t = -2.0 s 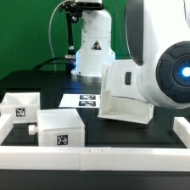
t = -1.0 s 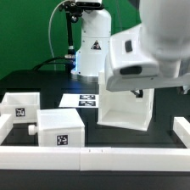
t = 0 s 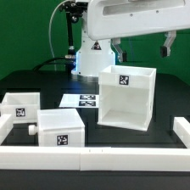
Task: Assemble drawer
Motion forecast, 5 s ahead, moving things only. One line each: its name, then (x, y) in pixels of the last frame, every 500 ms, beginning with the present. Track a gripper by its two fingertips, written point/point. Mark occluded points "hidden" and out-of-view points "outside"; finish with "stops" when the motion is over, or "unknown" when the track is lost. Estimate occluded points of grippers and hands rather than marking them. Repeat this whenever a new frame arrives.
white drawer housing: (127, 97) (127, 97) (127, 97) (127, 97) (128, 98) (131, 101) (137, 102) (145, 106) (156, 110) (163, 113) (166, 117)
gripper: (127, 60)/(160, 56) (123, 67)/(149, 62) (120, 72)/(142, 66) (120, 87)/(138, 79) (122, 87)/(134, 81) (125, 84)/(127, 83) (123, 85)/(125, 85) (124, 88)/(126, 88) (134, 93)/(136, 92) (135, 93)/(137, 93) (139, 96)/(141, 96)

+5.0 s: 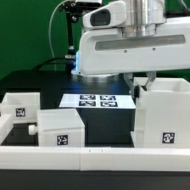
gripper: (139, 96)/(141, 96) (142, 97)/(144, 97) (142, 98)/(144, 98) (127, 90)/(152, 89) (110, 72)/(148, 70) (93, 75)/(129, 75) (95, 79)/(124, 80) (50, 92)/(58, 94) (39, 99)/(40, 102) (18, 108)/(18, 112) (17, 111)/(15, 121)

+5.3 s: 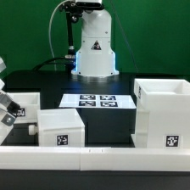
gripper: (17, 111)/(15, 121) (23, 123)/(23, 131) (24, 121)/(23, 129) (25, 123)/(25, 131) (25, 123)/(26, 131) (26, 122)/(27, 131) (28, 120)/(33, 132) (27, 122)/(31, 135) (29, 119)/(33, 133) (30, 128)/(35, 141) (32, 129)/(36, 140)

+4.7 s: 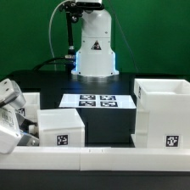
white drawer with round knob: (60, 129) (61, 130) (61, 130) (58, 100) (61, 112) (66, 117) (62, 118) (56, 119) (66, 121) (70, 120) (55, 119)
gripper: (31, 128)/(36, 141) (32, 131)/(35, 138) (33, 133)/(34, 136) (28, 99)/(30, 101) (32, 97)/(35, 98) (44, 95)/(49, 95) (43, 93)/(49, 92) (36, 96)/(42, 95) (41, 102)/(47, 102) (43, 101)/(49, 102) (16, 104)/(21, 104)

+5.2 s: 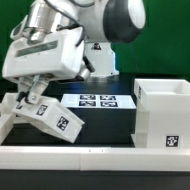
white drawer with round knob: (49, 118) (76, 124) (91, 130) (91, 133) stops
gripper: (25, 101)/(30, 101) (57, 109)/(62, 110) (67, 119)/(73, 120) (40, 112)/(63, 114) (35, 111)/(58, 111) (44, 122)/(65, 124) (50, 118)/(72, 121) (46, 123)/(68, 127) (60, 112)/(83, 114) (58, 117)/(81, 122) (60, 113)/(85, 117)

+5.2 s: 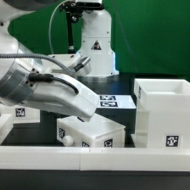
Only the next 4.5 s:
gripper: (60, 113)/(84, 118) (56, 125)/(79, 133) (52, 136)/(74, 144) (52, 136)/(71, 146) (50, 136)/(69, 146) (47, 132)/(63, 141) (50, 134)/(67, 143) (52, 134)/(70, 143) (52, 134)/(70, 143) (52, 126)/(70, 136)

